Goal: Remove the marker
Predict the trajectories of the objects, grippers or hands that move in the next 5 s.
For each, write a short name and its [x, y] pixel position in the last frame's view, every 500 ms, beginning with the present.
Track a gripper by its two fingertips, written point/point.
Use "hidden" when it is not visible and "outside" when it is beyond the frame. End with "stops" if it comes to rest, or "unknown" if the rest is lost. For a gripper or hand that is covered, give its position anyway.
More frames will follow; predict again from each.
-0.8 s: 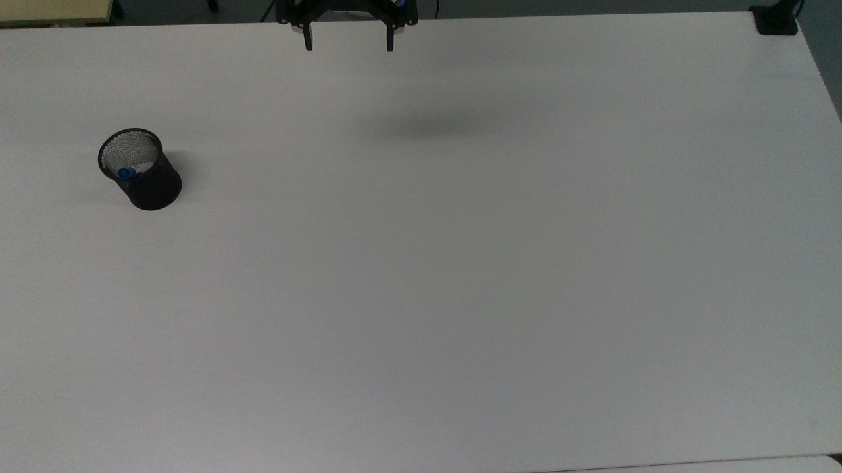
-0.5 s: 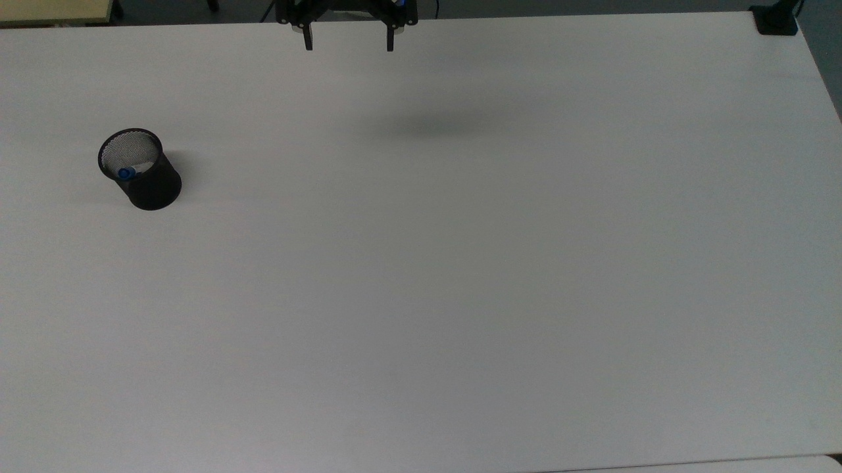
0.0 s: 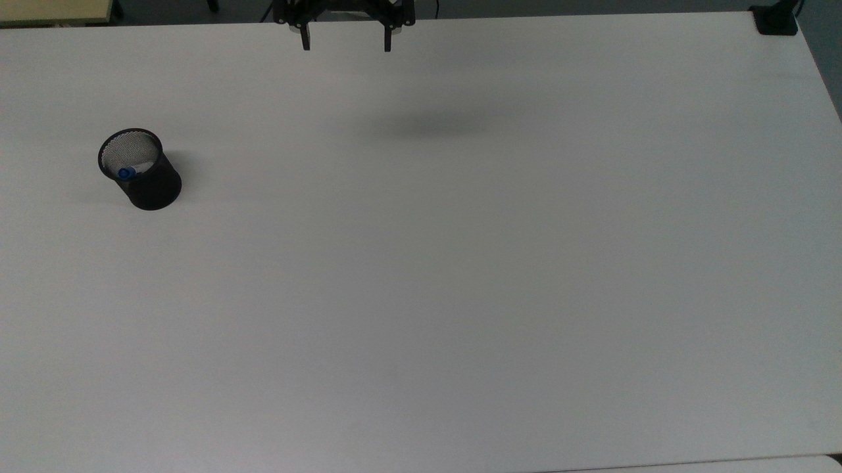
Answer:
white marker with blue cap: [142, 175] [142, 175] [142, 175] [142, 175] [141, 175] [140, 174] [130, 166] [146, 123] [240, 103] [326, 130] [353, 177]
gripper: [311, 47]/[384, 49] [191, 62]/[265, 67] [107, 125]/[175, 131] [111, 169]/[155, 173] [112, 173]/[138, 174] [119, 174]/[133, 175] [105, 168]/[120, 169] [104, 114]/[119, 116] [231, 105]/[246, 103] [317, 143]/[330, 141] [346, 181]/[359, 179]

